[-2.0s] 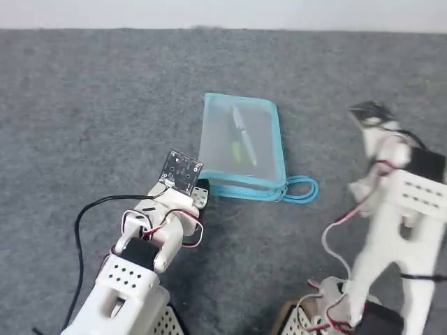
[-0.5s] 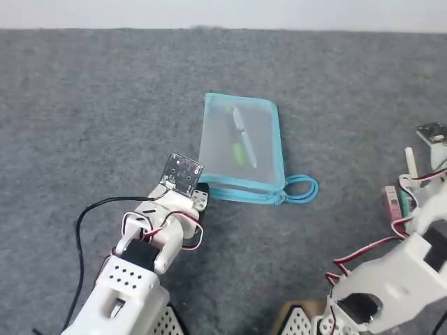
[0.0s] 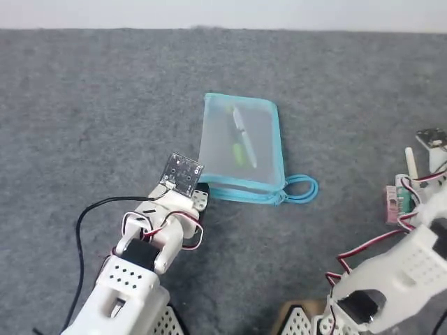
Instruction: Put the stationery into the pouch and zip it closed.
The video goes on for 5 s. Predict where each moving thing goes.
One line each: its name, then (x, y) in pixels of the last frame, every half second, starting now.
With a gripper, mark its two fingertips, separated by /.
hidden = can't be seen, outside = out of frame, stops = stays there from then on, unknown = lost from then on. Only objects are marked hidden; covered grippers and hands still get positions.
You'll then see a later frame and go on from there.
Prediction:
blue mesh zipper pouch: (242, 148) (242, 148) (242, 148) (242, 148) (242, 148) (242, 148) (239, 145) (229, 138) (229, 137) (236, 142) (236, 142)
cream marker pen: (416, 183) (416, 184) (416, 159) (341, 187) (266, 215) (267, 192) (235, 172) hidden hidden (217, 129) (217, 129)
light blue pen: (244, 137) (244, 137) (244, 137) (244, 137) (244, 137) (244, 137) hidden hidden hidden (242, 128) (242, 128)
green highlighter: (235, 135) (235, 135) (235, 135) (235, 135) (235, 135) (235, 135) hidden hidden hidden (226, 129) (226, 129)
right gripper: (413, 196)/(426, 196) (415, 195)/(423, 194) (418, 173)/(425, 171) (346, 199)/(353, 195) (275, 225)/(280, 220) (271, 200)/(277, 195) (241, 184)/(247, 179) (232, 161)/(241, 156) (244, 153)/(263, 147) (330, 142)/(352, 142) (386, 175)/(407, 178)

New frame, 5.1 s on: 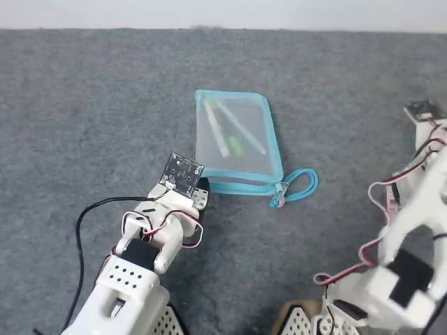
blue mesh zipper pouch: (236, 142) (236, 143) (236, 143) (236, 143) (236, 143) (236, 143) (236, 143) (234, 142) (227, 138) (219, 133) (212, 130)
cream marker pen: (217, 129) (217, 129) (217, 129) (217, 129) (217, 129) (217, 129) (217, 129) (217, 129) hidden hidden (195, 118)
green and white glue stick: (402, 200) (402, 200) (404, 200) (404, 200) (384, 178) (343, 175) (289, 184) (249, 185) (230, 174) hidden hidden
left gripper: (200, 172)/(205, 174) (200, 174)/(204, 176) (200, 174)/(204, 176) (200, 174)/(204, 176) (200, 174)/(204, 176) (200, 174)/(204, 176) (200, 174)/(204, 176) (200, 173)/(203, 175) (198, 172)/(202, 174) (190, 164)/(194, 166) (179, 156)/(183, 158)
right gripper: (397, 181)/(418, 185) (394, 201)/(416, 203) (395, 202)/(413, 203) (396, 202)/(412, 202) (379, 185)/(393, 182) (339, 183)/(353, 178) (286, 192)/(298, 185) (246, 192)/(257, 184) (228, 181)/(239, 173) (218, 166)/(232, 157) (221, 153)/(239, 144)

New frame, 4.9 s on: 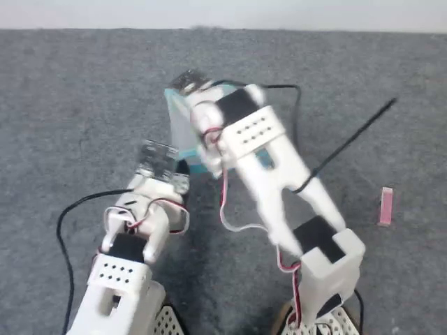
blue mesh zipper pouch: (212, 129) (216, 133) (220, 136) (224, 140) (226, 140) (227, 141) stops
cream marker pen: (193, 118) (201, 120) (209, 122) (217, 124) stops
pink eraser: (386, 206) hidden hidden hidden hidden hidden hidden (351, 180) (294, 187) hidden hidden
left gripper: (179, 156)/(183, 157) (180, 160)/(184, 161) (181, 164)/(185, 165) (182, 167)/(186, 169) (185, 169)/(189, 171) (187, 171)/(191, 173) stops
right gripper: (214, 153)/(233, 143) (246, 154)/(264, 147) (278, 156)/(295, 151) (309, 158)/(327, 155) (332, 175)/(349, 174) (355, 193)/(370, 193) (377, 211)/(392, 211) (356, 194)/(368, 192) (292, 195)/(302, 190) (248, 200)/(257, 193) (236, 199)/(245, 192)

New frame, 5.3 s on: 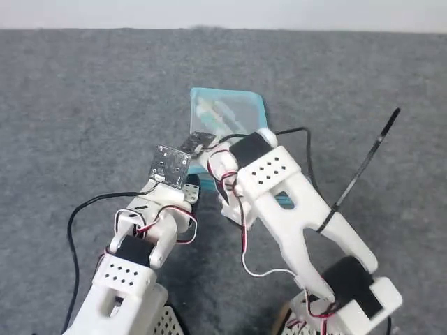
blue mesh zipper pouch: (230, 140) (225, 137) (219, 135) (228, 139) (233, 140) (233, 139) (233, 137) (233, 137) (237, 142) (257, 158) (257, 160)
cream marker pen: (220, 123) hidden hidden (217, 125) (224, 125) (224, 123) (223, 122) (223, 122) (229, 126) (259, 146) (263, 148)
green and white glue stick: (212, 124) (203, 123) (195, 123) (205, 123) (215, 125) (214, 123) (213, 121) (213, 121) (220, 125) (249, 140) (253, 142)
pink eraser: hidden hidden hidden hidden (237, 151) (231, 150) (229, 148) (229, 148) (232, 151) (245, 167) (243, 173)
light blue pen: (237, 126) hidden hidden hidden (242, 124) (241, 124) (241, 122) (241, 122) (247, 127) (273, 150) (277, 155)
green highlighter: (230, 124) hidden hidden hidden (234, 123) (233, 122) (233, 121) (233, 121) (239, 126) (266, 147) (270, 151)
left gripper: (190, 170)/(194, 172) (199, 171)/(203, 174) (206, 172)/(210, 174) (210, 174)/(214, 177) (211, 174)/(215, 177) (202, 172)/(206, 174) (199, 170)/(203, 173) (199, 170)/(203, 172) (198, 171)/(202, 173) (194, 174)/(198, 176) (192, 174)/(196, 176)
right gripper: (229, 198)/(238, 191) (228, 181)/(238, 175) (226, 167)/(237, 159) (240, 159)/(256, 151) (272, 188)/(290, 181) (278, 188)/(295, 182) (277, 182)/(285, 178) (280, 181)/(286, 178) (274, 183)/(279, 180) (228, 190)/(232, 186) (220, 208)/(238, 186)

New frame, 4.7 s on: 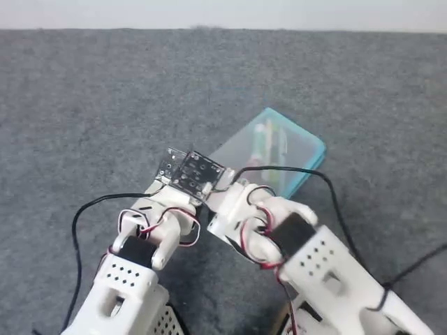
blue mesh zipper pouch: (264, 164) (254, 158) (243, 153) (241, 150) (238, 147) (238, 137) (237, 131) (236, 139) (238, 139) (245, 137) (252, 136)
cream marker pen: (269, 152) (260, 147) (248, 140) (245, 137) (242, 135) hidden hidden (244, 129) (247, 130) (253, 128) (255, 126)
green and white glue stick: (258, 145) (251, 141) (239, 135) (235, 132) (233, 131) hidden hidden (235, 125) (237, 125) (242, 123) (247, 122)
pink eraser: (249, 172) (241, 173) (232, 167) (232, 162) (230, 159) hidden hidden hidden hidden hidden (247, 151)
light blue pen: (282, 158) (274, 154) (264, 148) (261, 144) (258, 142) hidden hidden (259, 137) (261, 137) (266, 135) (270, 134)
green highlighter: (275, 154) (267, 150) (256, 143) (253, 139) (250, 138) hidden hidden (251, 133) (254, 132) (259, 130) (262, 129)
left gripper: (193, 175)/(197, 177) (191, 173)/(195, 175) (186, 169)/(190, 171) (185, 168)/(189, 170) (184, 166)/(190, 169) (194, 169)/(215, 183) (203, 172)/(237, 195) (207, 178)/(227, 191) (202, 179)/(207, 182) (180, 171)/(185, 173) (167, 168)/(172, 169)
right gripper: (213, 192)/(217, 188) (224, 216)/(249, 185) (237, 225)/(273, 188) (232, 203)/(263, 167) (236, 190)/(267, 165) (244, 177)/(268, 159) (250, 169)/(266, 158) (249, 178)/(255, 173) (249, 179)/(254, 174) (257, 180)/(261, 175) (269, 182)/(274, 178)

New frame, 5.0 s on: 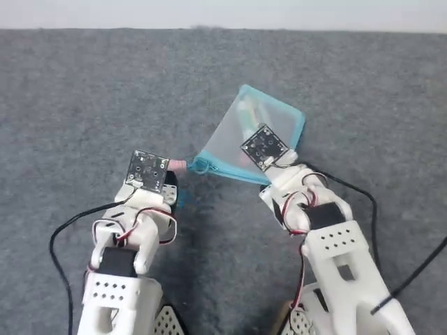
blue mesh zipper pouch: (253, 136) (257, 135) (263, 135) (277, 146) (284, 150) (284, 151) (281, 156) stops
cream marker pen: (256, 126) (258, 124) (263, 124) (276, 131) (281, 133) (281, 134) (279, 136) stops
green and white glue stick: (247, 122) (250, 121) (254, 121) (268, 129) (272, 131) (272, 132) (270, 135) stops
pink eraser: (247, 151) (254, 151) (260, 151) (272, 162) hidden hidden hidden (277, 175) stops
light blue pen: (270, 134) (273, 133) (276, 131) (291, 138) (296, 140) stops
green highlighter: (263, 129) (265, 128) (269, 127) (283, 134) (288, 136) (288, 137) stops
left gripper: (166, 167)/(171, 169) (159, 166)/(163, 167) (163, 167)/(168, 168) (201, 182)/(207, 186) (213, 192)/(219, 197) (218, 198)/(225, 202) (196, 183)/(221, 197) (175, 175)/(213, 190) (148, 165)/(187, 171) (136, 168)/(161, 168) (145, 188)/(150, 190)
right gripper: (270, 182)/(275, 178) (279, 183)/(284, 179) (286, 186)/(291, 181) (290, 199)/(295, 194) (287, 203)/(292, 199) (287, 205)/(292, 201) (284, 211)/(292, 205) (284, 204)/(303, 196) (304, 204)/(321, 199) (319, 208)/(330, 205) (321, 211)/(326, 209)

